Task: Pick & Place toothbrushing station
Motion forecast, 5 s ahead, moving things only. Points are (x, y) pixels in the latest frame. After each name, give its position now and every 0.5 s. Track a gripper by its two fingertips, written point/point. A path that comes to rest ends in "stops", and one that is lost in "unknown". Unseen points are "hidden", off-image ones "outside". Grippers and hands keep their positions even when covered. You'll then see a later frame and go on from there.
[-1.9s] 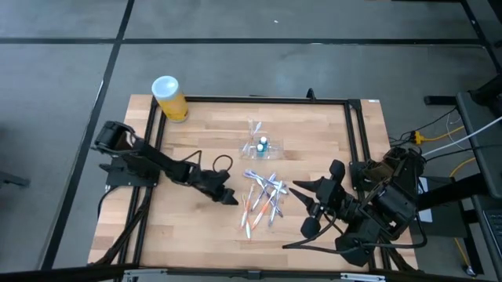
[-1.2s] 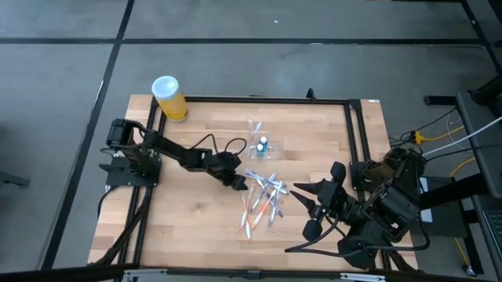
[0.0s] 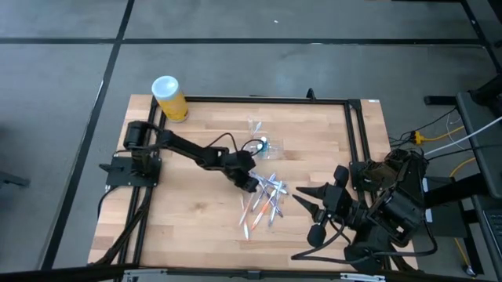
orange and white toothbrush: (248, 204) (248, 183) (248, 161) (249, 139) (246, 138) (243, 137) stops
orange and white toothbrush: (245, 217) (245, 217) (245, 217) (245, 217) (245, 217) (245, 217) (245, 217) (245, 217) (245, 217) (245, 211) (245, 202)
robot's left gripper: (256, 191)/(256, 191) (256, 155)/(256, 155) (248, 117)/(248, 117) (252, 125)/(252, 125) (242, 137)/(242, 138) (231, 123)/(236, 125) (213, 187)/(220, 189) (231, 209)/(237, 210) (241, 209)/(245, 210) (245, 191)/(248, 192) (241, 187)/(244, 188)

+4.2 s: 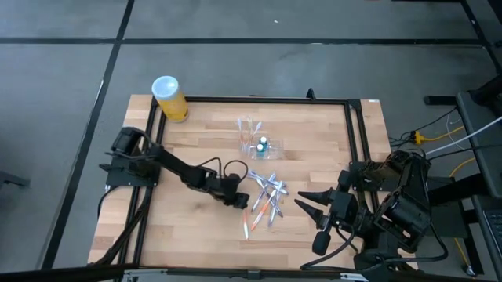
orange and white toothbrush: (245, 217) (245, 208) (245, 199) (246, 195) (246, 195) (246, 194) (244, 194) (243, 193) (245, 176) (246, 144) (249, 142)
robot's left gripper: (244, 205)/(247, 206) (246, 182)/(249, 183) (233, 189)/(237, 191) (237, 187)/(241, 188) (241, 179)/(245, 180) (242, 176)/(245, 177) (243, 177)/(244, 177) (245, 180)/(245, 180) (246, 159)/(246, 159) (241, 127)/(241, 127) (244, 127)/(244, 127)

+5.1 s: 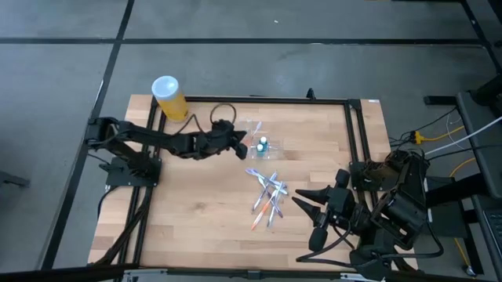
blue and white toothbrush: (275, 204) (275, 204) (275, 204) (275, 204) (275, 204) (275, 204) (273, 201) (271, 198) (275, 181) (279, 157) (280, 137)
robot's left gripper: (246, 132)/(246, 132) (243, 127)/(246, 131) (235, 175)/(238, 177) (241, 171)/(244, 173) (216, 149)/(217, 152) (200, 158)/(200, 161) (195, 163)/(194, 167) (193, 158)/(192, 162) (193, 154)/(193, 157) (192, 154)/(192, 159) (190, 155)/(190, 161)
robot's right gripper: (292, 197)/(296, 190) (292, 198)/(295, 192) (293, 194)/(296, 188) (291, 206)/(294, 201) (286, 235)/(290, 234) (279, 210)/(283, 211) (278, 199)/(282, 200) (276, 192)/(278, 192) (271, 174)/(271, 174) (284, 137)/(284, 137) (284, 123)/(284, 123)

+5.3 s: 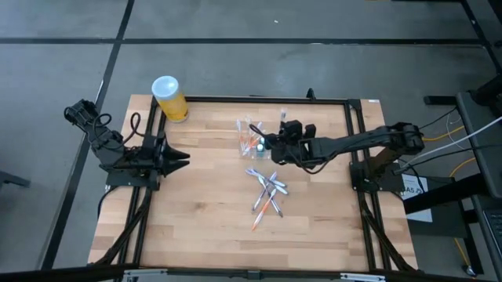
blue and white toothbrush: (282, 128) (274, 138) (278, 137) (272, 138) stops
purple and white toothbrush: (267, 182) (267, 182) (267, 182) (267, 182) (267, 182) (267, 182) (267, 181) (268, 167) (268, 149) (268, 132) (268, 130)
robot's left gripper: (190, 157)/(190, 162) (190, 159)/(190, 164) (191, 158)/(190, 163) (193, 158)/(194, 163) (195, 155)/(196, 159) (196, 158)/(197, 162) (196, 161)/(197, 166) (196, 161)/(197, 166) (196, 161)/(197, 166) (196, 164)/(196, 169) (197, 170)/(198, 175)
robot's right gripper: (282, 122)/(282, 122) (271, 134)/(271, 134) (277, 130)/(279, 129) (275, 138)/(278, 135) (292, 188)/(294, 185) (282, 189)/(283, 186) (281, 192)/(282, 191) (272, 203)/(272, 202) (265, 162)/(266, 161) (273, 149)/(274, 149) (276, 147)/(276, 147)

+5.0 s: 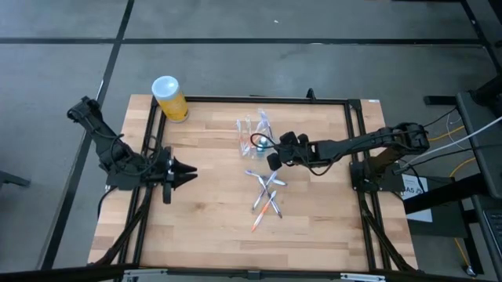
robot's right gripper: (276, 147)/(276, 147) (275, 146)/(276, 146) (275, 157)/(276, 157) (284, 207)/(284, 207) (279, 204)/(284, 199) (275, 205)/(276, 202) (264, 204)/(266, 199) (262, 198)/(262, 196) (255, 192)/(255, 192) (253, 185)/(256, 179) (253, 186)/(255, 180)

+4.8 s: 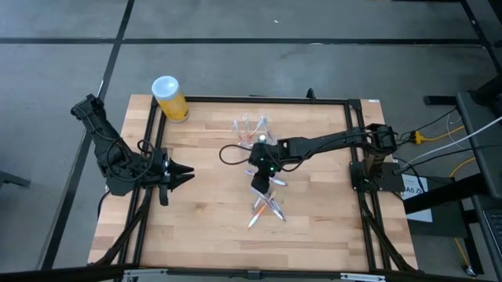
gray and white toothbrush: (269, 204) (270, 204) (270, 204) (270, 204) (271, 205) (270, 199) (268, 167) (274, 140) (276, 133) stops
robot's right gripper: (253, 184)/(256, 178) (248, 191)/(250, 184) (246, 188)/(249, 181) (248, 189)/(251, 182) (249, 189)/(253, 182) (246, 187)/(246, 186) (246, 156)/(246, 156) (265, 112)/(265, 112) (267, 111)/(267, 111) (267, 104)/(267, 104) (270, 104)/(270, 104)

